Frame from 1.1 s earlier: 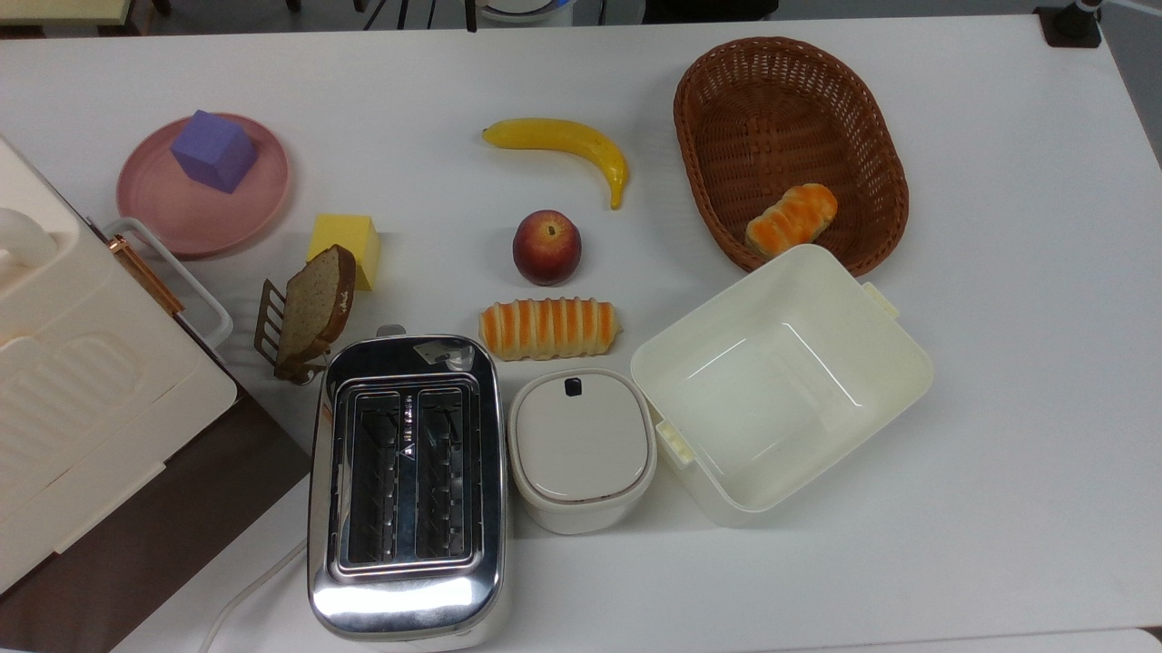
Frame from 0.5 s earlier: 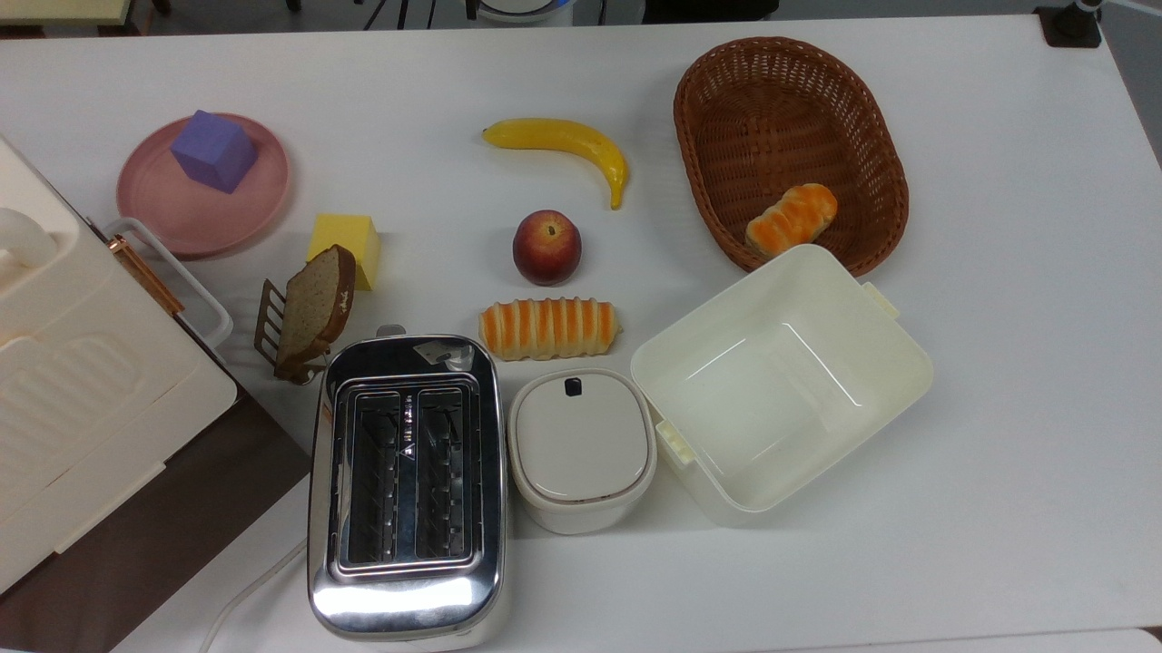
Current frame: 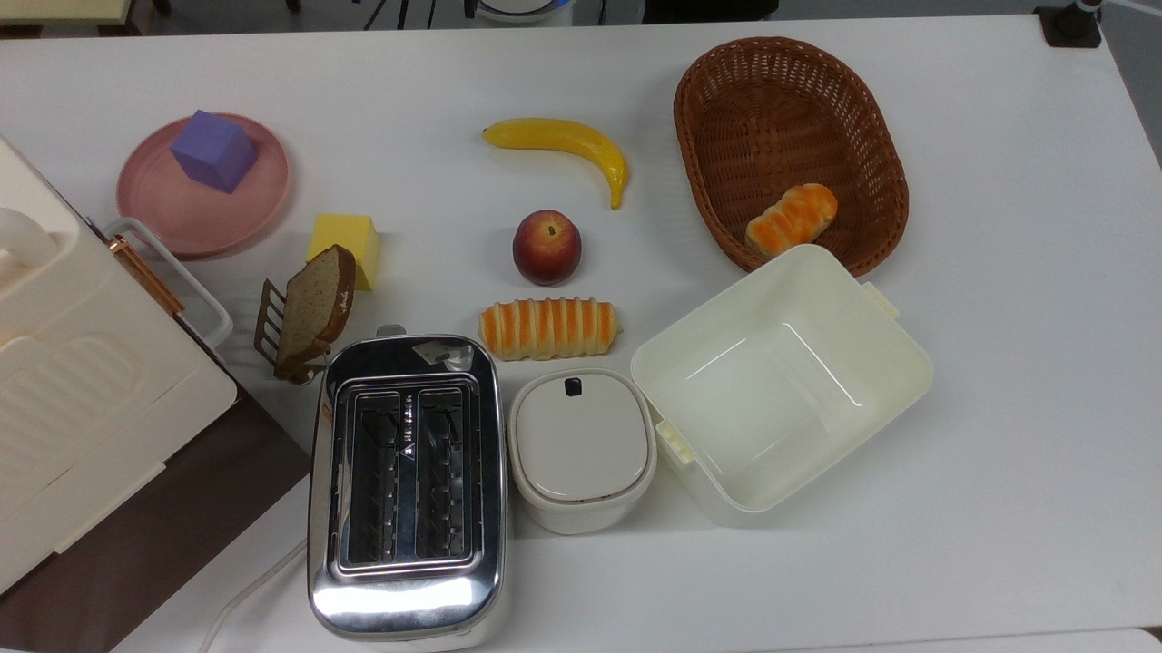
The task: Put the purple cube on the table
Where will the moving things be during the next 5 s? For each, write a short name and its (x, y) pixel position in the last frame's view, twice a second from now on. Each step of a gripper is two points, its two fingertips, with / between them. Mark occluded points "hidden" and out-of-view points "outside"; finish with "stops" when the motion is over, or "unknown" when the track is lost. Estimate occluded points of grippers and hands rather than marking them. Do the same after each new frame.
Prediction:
purple cube: (214, 151) (214, 151) (214, 151) (214, 151) (214, 151) (214, 151) (214, 151) (212, 151) (208, 150) (243, 147) (328, 156)
gripper: outside/(467, 11) (295, 15)/(382, 40) (174, 63)/(240, 102) (151, 108)/(216, 148) (160, 105)/(224, 142) (169, 110)/(233, 146) (173, 115)/(238, 148) (188, 127)/(229, 148) (190, 129)/(227, 147) (218, 113)/(259, 129) (314, 138)/(358, 151)

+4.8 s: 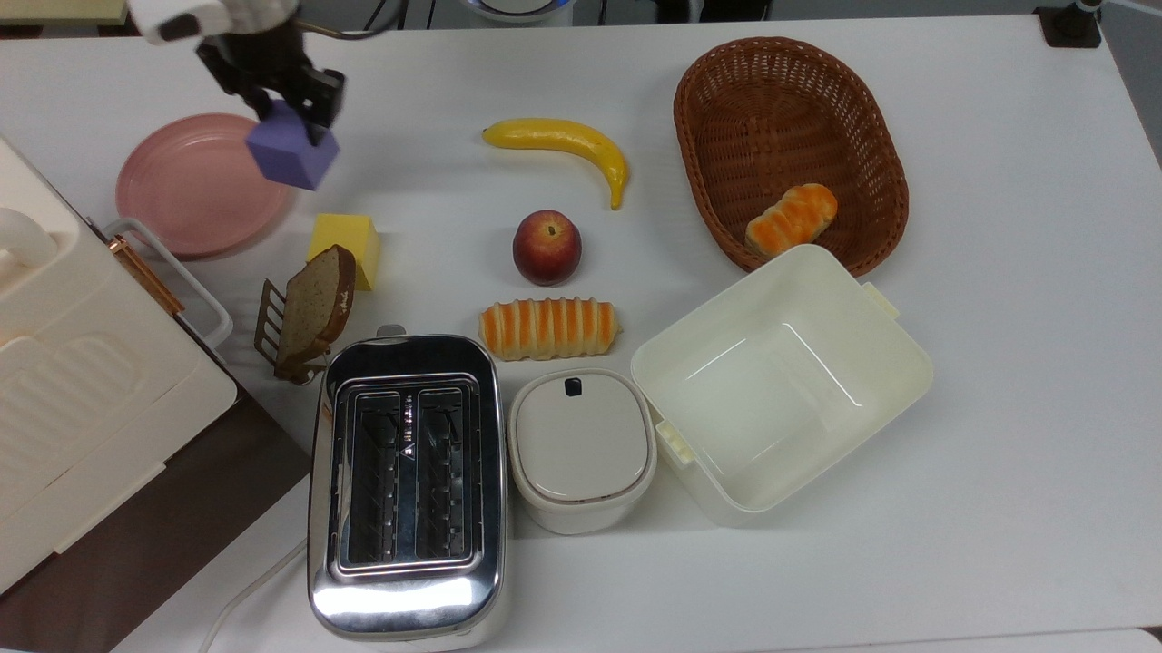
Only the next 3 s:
purple cube: (292, 145) (378, 172) (414, 183) (465, 227) stops
gripper: (277, 124)/(320, 139) (359, 152)/(404, 162) (383, 161)/(441, 172) (374, 157)/(457, 171) (314, 111)/(406, 132) (278, 28)/(377, 54) (284, 14)/(383, 39)

